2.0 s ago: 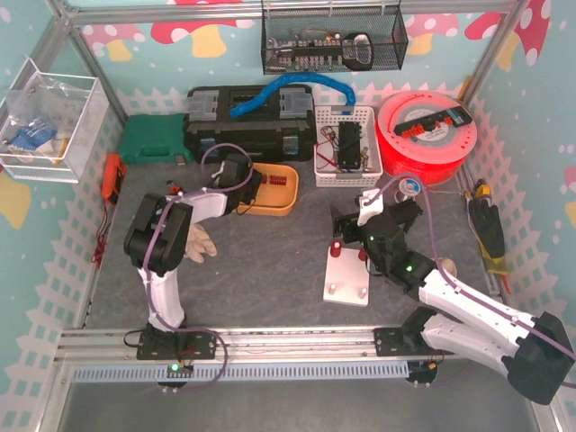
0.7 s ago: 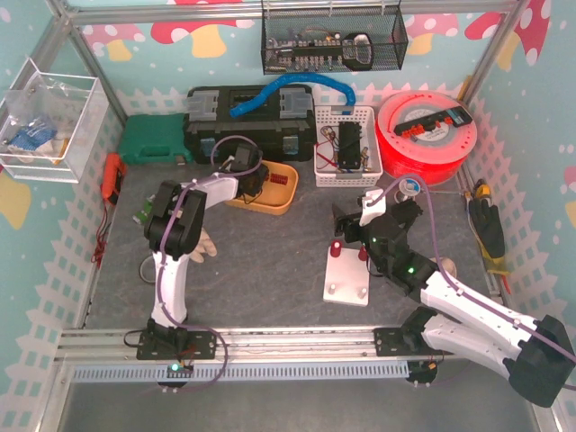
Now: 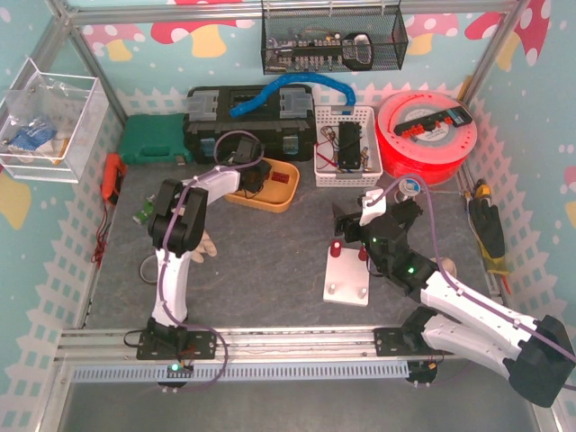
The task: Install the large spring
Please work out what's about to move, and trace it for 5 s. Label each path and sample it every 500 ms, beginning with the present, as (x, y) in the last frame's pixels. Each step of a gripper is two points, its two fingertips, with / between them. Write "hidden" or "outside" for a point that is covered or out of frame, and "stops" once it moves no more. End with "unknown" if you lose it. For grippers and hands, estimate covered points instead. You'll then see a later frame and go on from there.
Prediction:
red spring: hidden hidden hidden hidden hidden hidden (263, 160) (277, 177) (288, 205) (285, 222) (284, 224)
robot's left gripper: (260, 177)/(267, 165) (260, 177)/(265, 167) (258, 177)/(264, 166) (257, 178)/(263, 169) (258, 177)/(262, 169) (255, 181)/(259, 174) (255, 167)/(261, 161) (277, 174)/(285, 175) (289, 206)/(296, 214) (284, 217)/(291, 225) (286, 219)/(293, 227)
robot's right gripper: (339, 198)/(371, 199) (339, 198)/(371, 199) (339, 198)/(371, 199) (340, 198)/(372, 199) (342, 197)/(374, 198) (343, 197)/(375, 198) (343, 197)/(375, 198) (342, 198)/(374, 199) (313, 191)/(334, 187) (284, 213)/(302, 208) (281, 216)/(294, 213)

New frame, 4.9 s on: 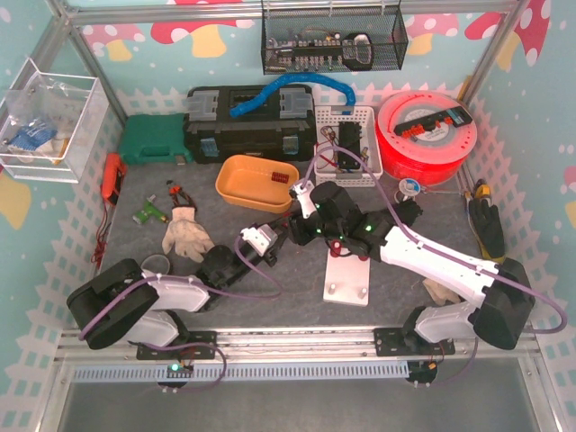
red spring: (284, 224) (292, 224) (322, 221) hidden hidden hidden hidden hidden hidden (362, 291) (362, 291)
robot's left gripper: (286, 219)/(293, 227) (282, 214)/(295, 227) (265, 201)/(295, 223) (254, 198)/(286, 215) (252, 197)/(285, 213) (251, 195)/(283, 211) (251, 195)/(283, 211) (250, 195)/(283, 211) (250, 195)/(283, 211) (246, 193)/(280, 204) (240, 171)/(264, 161)
robot's right gripper: (280, 216)/(295, 212) (285, 214)/(293, 212) (328, 220)/(338, 220) (356, 252)/(365, 254) (358, 276)/(367, 278) (361, 273)/(370, 276) (366, 272)/(375, 275) (361, 272)/(371, 276) (355, 274)/(370, 279) (343, 241)/(376, 251) (346, 192)/(381, 198)

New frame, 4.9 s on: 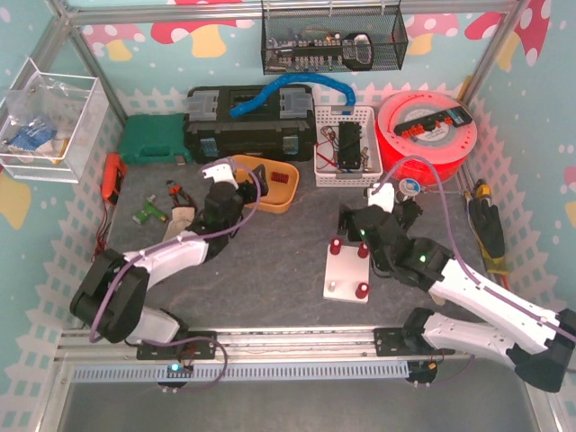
robot's left gripper: (236, 172)/(264, 165) (268, 174)/(275, 163) (275, 176)/(280, 167) (277, 180)/(282, 170) (279, 180)/(284, 170) (273, 182)/(279, 171) (274, 180)/(279, 169) (270, 184)/(275, 174) (270, 183)/(275, 173) (270, 180)/(274, 173) (266, 164)/(272, 159)
robot's right gripper: (348, 198)/(383, 205) (342, 187)/(376, 191) (349, 186)/(382, 191) stops

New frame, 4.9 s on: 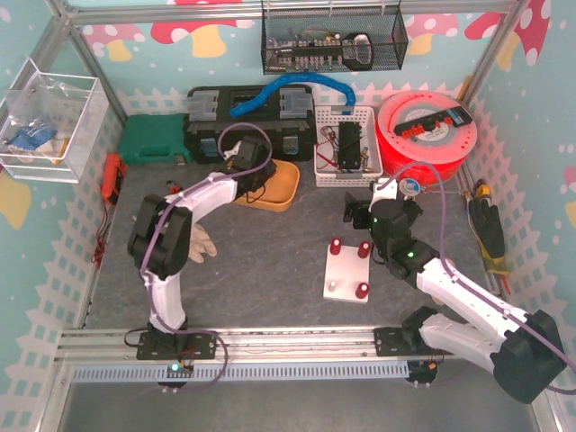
red spring: hidden (286, 168) (300, 213) (294, 232) (293, 231) (292, 231) (298, 235) (321, 238) (333, 272) (334, 281) (332, 282)
robot's left gripper: (266, 167)/(271, 161) (287, 166)/(294, 167) (300, 209)/(306, 216) (295, 228)/(302, 236) (293, 226)/(300, 234) (293, 227)/(300, 235) (289, 221)/(304, 238) (269, 207)/(299, 229) (251, 204)/(283, 215) stops
robot's right gripper: (353, 187)/(385, 194) (348, 187)/(378, 192) (328, 193)/(346, 193) (300, 216)/(316, 212) (296, 225)/(312, 221) (289, 227)/(303, 223) (297, 225)/(305, 223) (322, 229)/(331, 227) (333, 261)/(342, 259) (334, 269)/(343, 267) (332, 270)/(341, 269)

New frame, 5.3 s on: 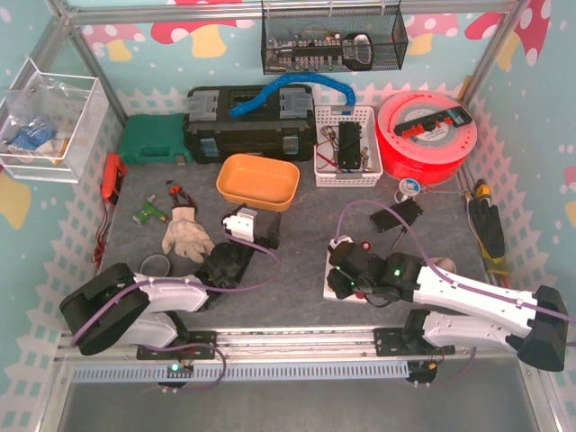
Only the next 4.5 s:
robot's left gripper: (247, 203)/(280, 213) (247, 203)/(280, 213) (247, 203)/(280, 213) (246, 188)/(281, 199) (194, 178)/(230, 180) (182, 192)/(216, 194) (188, 186)/(221, 192) (180, 192)/(213, 196) stops
robot's right gripper: (331, 272)/(340, 270) (328, 275)/(337, 274) (319, 269)/(342, 265) (331, 192)/(369, 194) (400, 176)/(436, 187) (408, 193)/(441, 204) (397, 191)/(429, 198) stops

